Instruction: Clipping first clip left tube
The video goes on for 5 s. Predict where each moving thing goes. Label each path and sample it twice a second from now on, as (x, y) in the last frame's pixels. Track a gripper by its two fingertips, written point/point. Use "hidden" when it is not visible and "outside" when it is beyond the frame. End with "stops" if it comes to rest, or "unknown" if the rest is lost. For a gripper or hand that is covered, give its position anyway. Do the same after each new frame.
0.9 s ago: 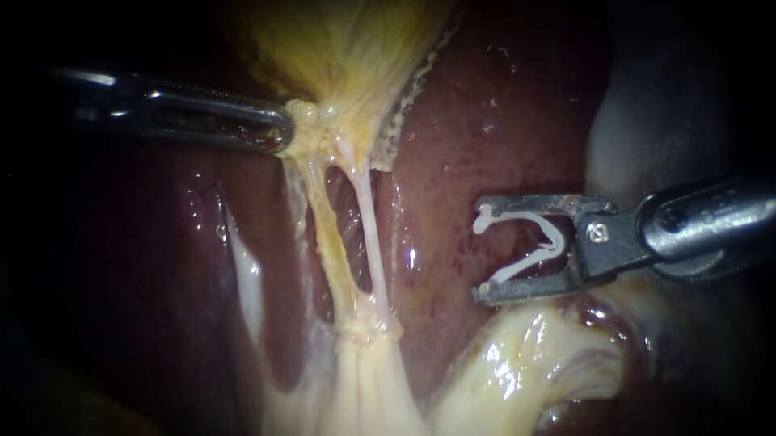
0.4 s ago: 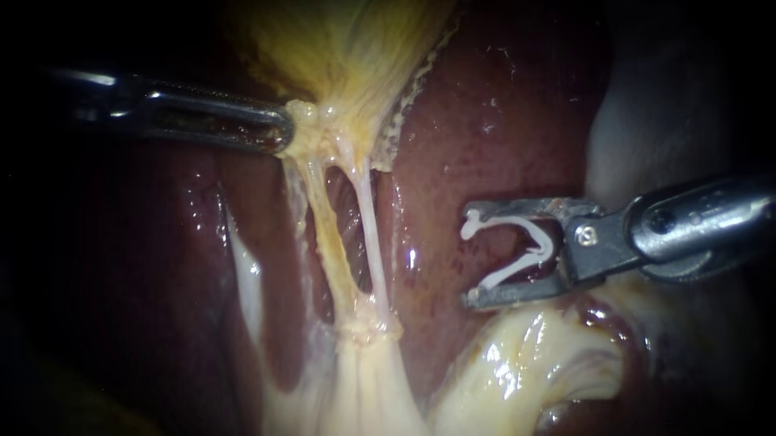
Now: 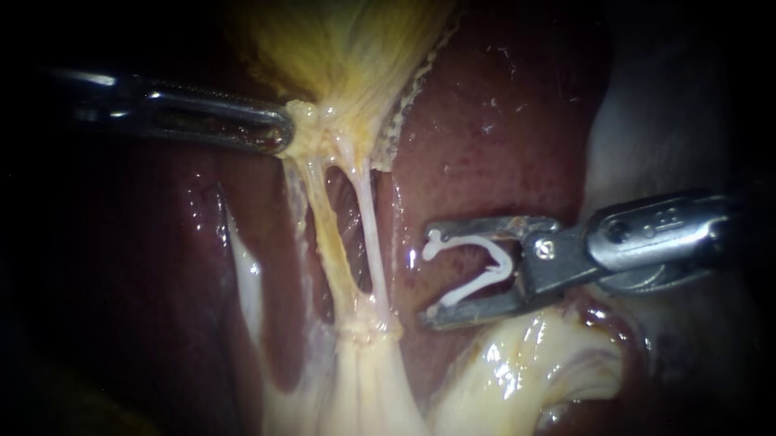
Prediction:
white surgical clip: (472, 268) (420, 291) (417, 292) (415, 293) (409, 292) (397, 288) (389, 281) (373, 282) (357, 288) (344, 303) (330, 319)
yellow duct tube: (331, 240) (331, 240) (331, 241) (332, 243) (332, 244) (332, 244) (331, 245) (324, 245) (320, 246) (320, 249) (320, 253)
right gripper: (426, 229)/(422, 320) (380, 256)/(377, 337) (377, 258)/(375, 338) (374, 261)/(372, 339) (368, 262)/(367, 338) (358, 260)/(357, 332) (350, 254)/(349, 323) (338, 261)/(335, 328) (323, 273)/(320, 335) (306, 292)/(303, 346) (289, 311)/(287, 357)

